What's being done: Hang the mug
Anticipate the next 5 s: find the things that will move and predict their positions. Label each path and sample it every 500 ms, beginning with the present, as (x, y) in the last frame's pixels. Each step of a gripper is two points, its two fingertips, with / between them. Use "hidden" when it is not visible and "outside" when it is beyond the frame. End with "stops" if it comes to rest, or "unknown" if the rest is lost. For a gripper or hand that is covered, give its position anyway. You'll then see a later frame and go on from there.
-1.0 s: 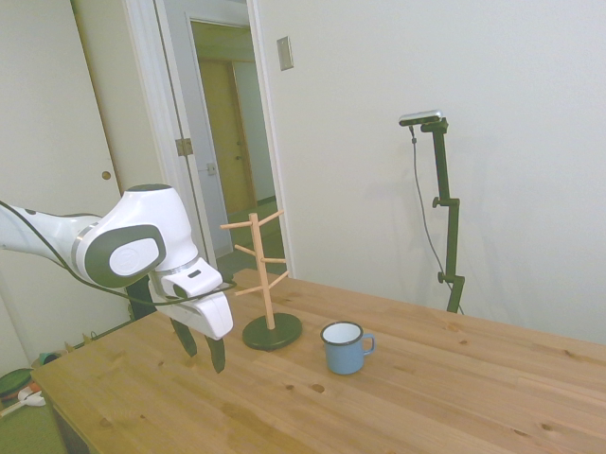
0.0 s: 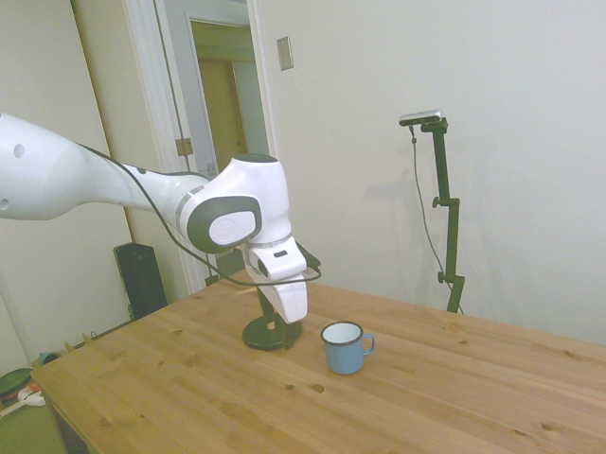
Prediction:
blue enamel mug: (345, 347) (345, 347) (345, 347) (345, 347) (345, 347) (345, 347) (344, 348) (342, 348) (337, 342) (307, 315) (281, 291)
gripper: (287, 343)/(270, 320) (334, 370)/(317, 340) (358, 361)/(338, 333) (355, 352)/(337, 327) (360, 365)/(342, 340) (358, 366)/(340, 342) (351, 360)/(341, 346) (346, 353)/(344, 350) (344, 344)/(344, 344) (317, 314)/(316, 314) (291, 287)/(290, 287)

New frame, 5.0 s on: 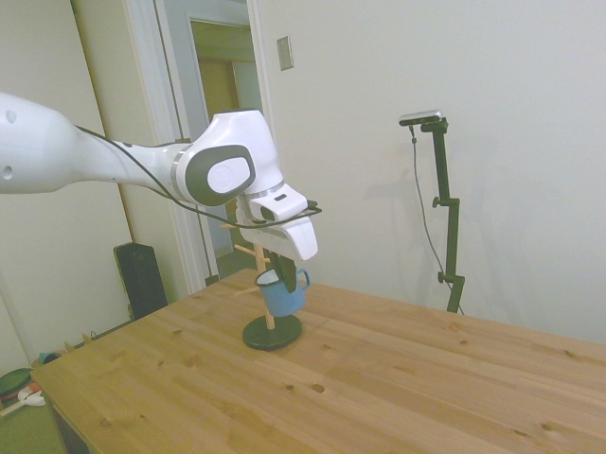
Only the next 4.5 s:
blue enamel mug: (281, 291) (277, 283) (273, 275) (272, 271) (263, 276) (264, 280) (267, 274) (261, 273) (259, 276) (270, 287)
gripper: (291, 287)/(290, 287) (285, 273)/(284, 273) (281, 266)/(280, 266) (282, 263)/(281, 263) (271, 263)/(271, 263) (273, 272)/(273, 272) (277, 262)/(276, 262) (270, 267)/(270, 266) (268, 274)/(268, 274) (271, 273)/(267, 272)

